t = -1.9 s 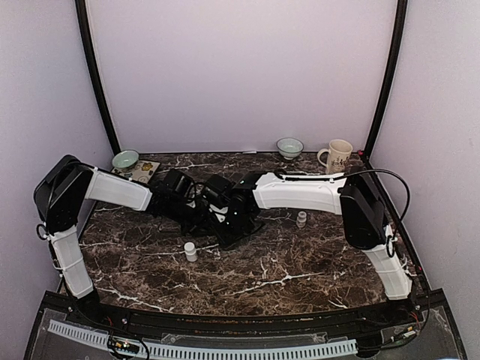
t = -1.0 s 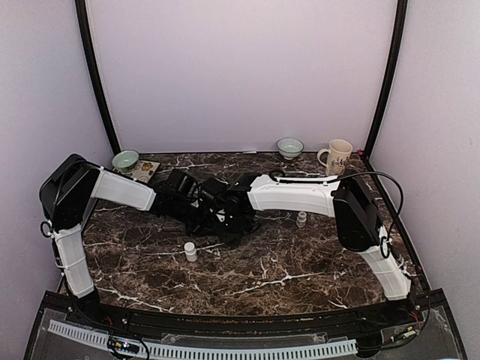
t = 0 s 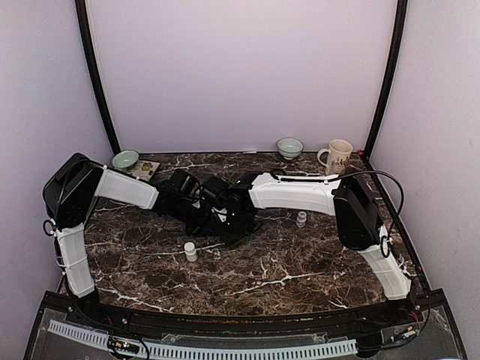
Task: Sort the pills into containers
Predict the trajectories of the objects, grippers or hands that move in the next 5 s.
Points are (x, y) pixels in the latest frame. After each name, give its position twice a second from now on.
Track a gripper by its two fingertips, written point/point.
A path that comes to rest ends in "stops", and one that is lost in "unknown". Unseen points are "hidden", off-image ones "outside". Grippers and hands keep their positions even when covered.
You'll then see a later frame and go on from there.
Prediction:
green pill organizer: (225, 233) (225, 233) (225, 233) (225, 233) (225, 233) (225, 233) (225, 221) (226, 210) (224, 204) (221, 199) (221, 196)
robot's left gripper: (220, 233)/(224, 229) (220, 230)/(224, 228) (219, 228)/(225, 224) (219, 213)/(226, 206) (215, 212)/(222, 203) (213, 214)/(216, 204) (212, 210)/(210, 198) (211, 208)/(208, 198) (213, 205)/(208, 194) (217, 200)/(212, 190) (220, 196)/(214, 187)
robot's right gripper: (226, 245)/(237, 239) (227, 243)/(237, 237) (230, 246)/(240, 240) (221, 245)/(230, 241) (220, 243)/(228, 241) (228, 238)/(234, 238) (231, 230)/(236, 232) (229, 214)/(234, 217) (226, 207)/(230, 211) (224, 201)/(227, 206) (222, 196)/(225, 202)

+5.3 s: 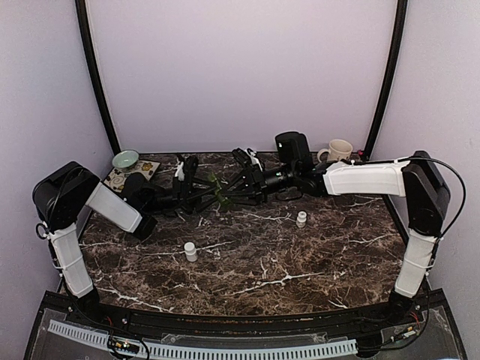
robot's left gripper: (221, 195)/(216, 187) (222, 192)/(217, 186) (222, 191)/(218, 185) (223, 193)/(219, 187) (223, 193)/(219, 188) (223, 193)/(219, 188) (223, 194)/(218, 189) (222, 196)/(218, 192) (222, 200)/(219, 195) (223, 203)/(221, 199) (223, 204)/(221, 199)
robot's right gripper: (222, 194)/(225, 200) (223, 194)/(225, 200) (223, 193)/(226, 200) (223, 195)/(227, 202) (224, 196)/(229, 202) (225, 196)/(232, 201) (226, 195)/(233, 201) (227, 192)/(235, 197) (218, 180)/(229, 181) (215, 185)/(225, 185) (216, 187)/(225, 186)

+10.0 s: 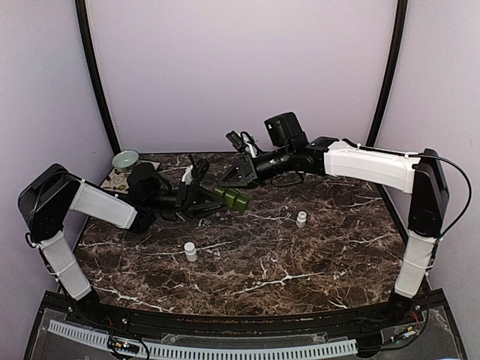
green pill organizer: (232, 198) (233, 201) (233, 204) (235, 208) (237, 212) (236, 210) (236, 207) stops
robot's left gripper: (225, 205)/(222, 200) (222, 205)/(220, 199) (226, 206)/(225, 199) (232, 214)/(231, 208) (234, 211)/(231, 205) (232, 212)/(229, 206) (232, 203)/(229, 197) stops
robot's right gripper: (218, 185)/(220, 186) (223, 186)/(225, 186) (226, 191)/(229, 191) (228, 202)/(231, 202) (224, 200)/(232, 200) (229, 191)/(238, 193) (234, 201)/(242, 204) (239, 203)/(246, 204) (240, 204)/(248, 205) (239, 207)/(245, 208) (238, 207)/(242, 208)

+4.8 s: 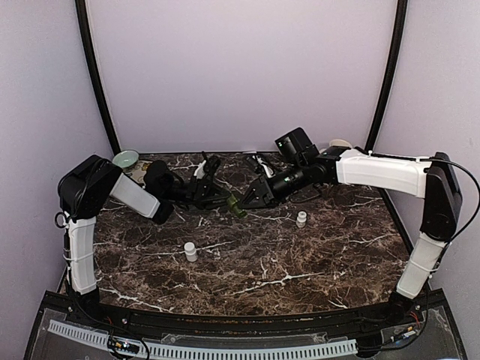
green pill organizer: (236, 205) (233, 205) (233, 199) (233, 198) (233, 197) (234, 198) (235, 198) (235, 196) stops
robot's left gripper: (232, 200)/(228, 195) (231, 199)/(227, 194) (230, 192)/(225, 188) (230, 191)/(225, 187) (230, 192)/(226, 188) (230, 193)/(226, 188) (232, 193)/(228, 187) (231, 190)/(226, 184) stops
robot's right gripper: (239, 207)/(243, 207) (238, 207)/(241, 208) (239, 206)/(245, 211) (237, 201)/(243, 207) (234, 201)/(241, 205) (236, 202)/(240, 207) (241, 199)/(242, 207) (242, 195)/(242, 204) (243, 195)/(242, 204) (241, 182)/(247, 189) (242, 190)/(253, 190)

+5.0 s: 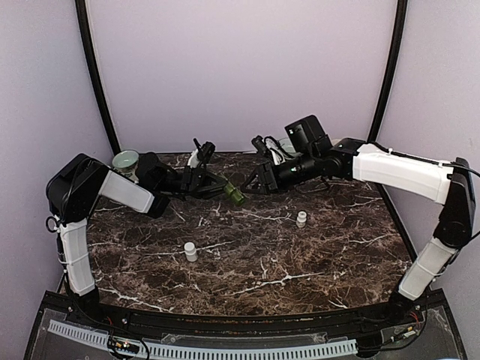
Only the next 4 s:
robot's right gripper: (242, 189)/(253, 189) (241, 193)/(252, 191) (236, 196)/(247, 194) (234, 199)/(243, 196) (234, 201)/(241, 198) (234, 201)/(241, 199) (235, 200)/(240, 199) (238, 199)/(240, 198) (239, 197)/(240, 197)

